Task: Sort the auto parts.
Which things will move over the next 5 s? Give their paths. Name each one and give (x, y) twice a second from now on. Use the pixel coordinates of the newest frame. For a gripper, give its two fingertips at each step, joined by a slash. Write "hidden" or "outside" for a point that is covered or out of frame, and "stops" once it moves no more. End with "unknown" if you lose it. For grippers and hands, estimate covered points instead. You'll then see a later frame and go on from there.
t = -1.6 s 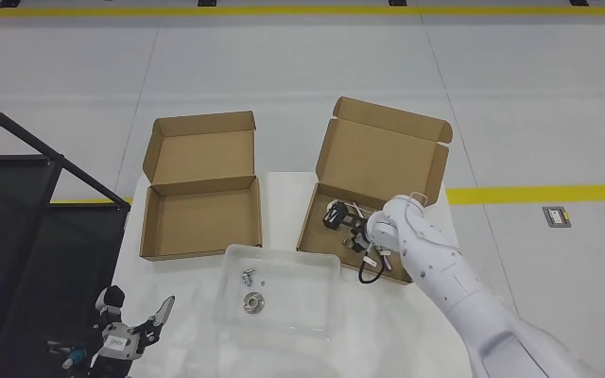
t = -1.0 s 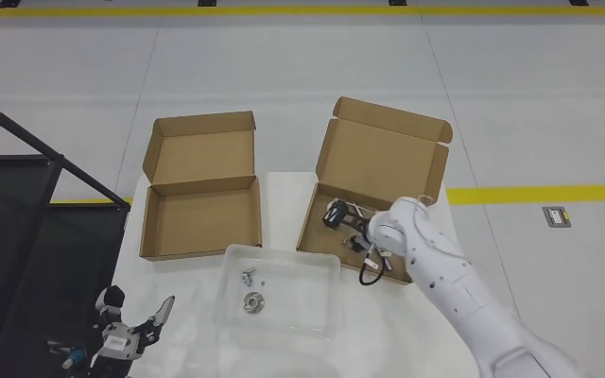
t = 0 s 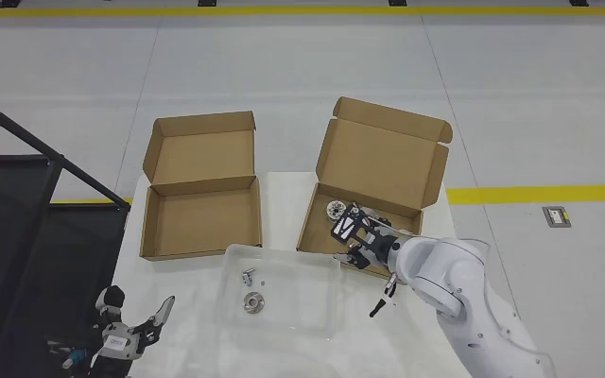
robot's left gripper: (107, 288)/(175, 299) (116, 279)/(184, 298) (147, 241)/(195, 301) (218, 251)/(223, 317) (226, 256)/(228, 321) (260, 255)/(244, 312) (273, 256)/(249, 308) (275, 263)/(246, 312) (275, 276)/(243, 316) (269, 290)/(252, 312) (264, 292)/(248, 312)
robot's right gripper: (333, 260)/(367, 211) (316, 266)/(348, 212) (302, 293)/(329, 218) (334, 337)/(341, 261) (331, 325)/(348, 251) (375, 276)/(422, 222) stops

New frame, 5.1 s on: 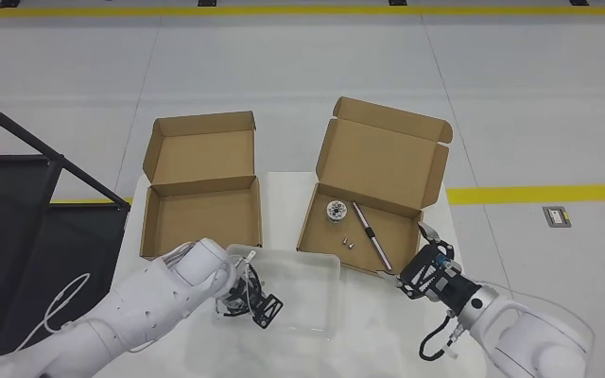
round metal flange: hidden hidden hidden hidden (229, 245) (193, 227) (187, 227) (191, 224) (192, 225) hidden hidden
robot's left gripper: (265, 292)/(249, 313) (260, 302)/(255, 308) (266, 283)/(262, 289) (245, 248)/(244, 256) (239, 243)/(238, 251) (185, 223)/(186, 230) (186, 215)/(189, 220) (192, 213)/(199, 226) (196, 190)/(207, 214) (237, 204)/(230, 242) (266, 244)/(231, 289)

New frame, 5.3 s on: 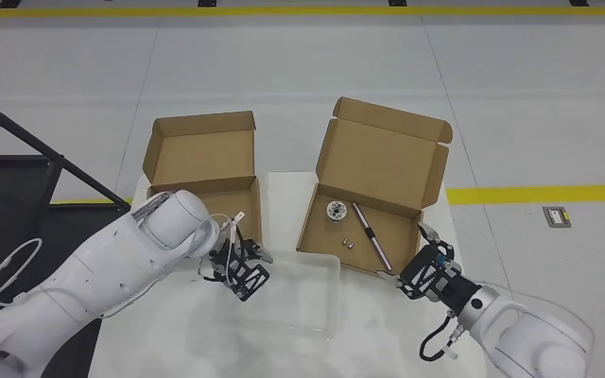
robot's left gripper: (274, 251)/(233, 290) (279, 250)/(236, 290) (284, 269)/(236, 296) (270, 276)/(238, 292) (265, 276)/(243, 286) (266, 273)/(248, 281) (268, 273)/(245, 282) (268, 274)/(248, 281) (261, 280)/(260, 280) (276, 262)/(275, 263) (280, 257)/(279, 258)

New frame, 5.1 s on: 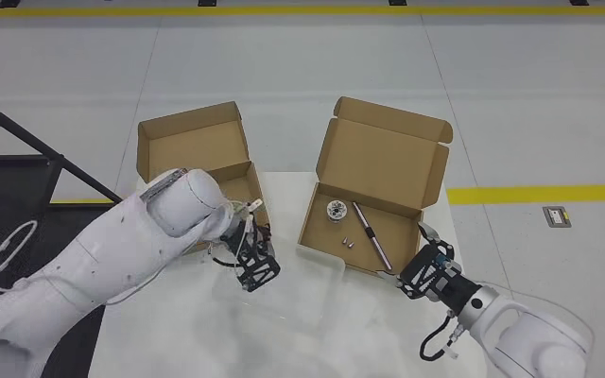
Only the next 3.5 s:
robot's left gripper: (273, 253)/(272, 253) (257, 242)/(257, 242) (239, 217)/(239, 218) (226, 220)/(226, 221) (230, 215)/(229, 216) (231, 194)/(227, 214) (243, 170)/(244, 193) (252, 175)/(258, 204)

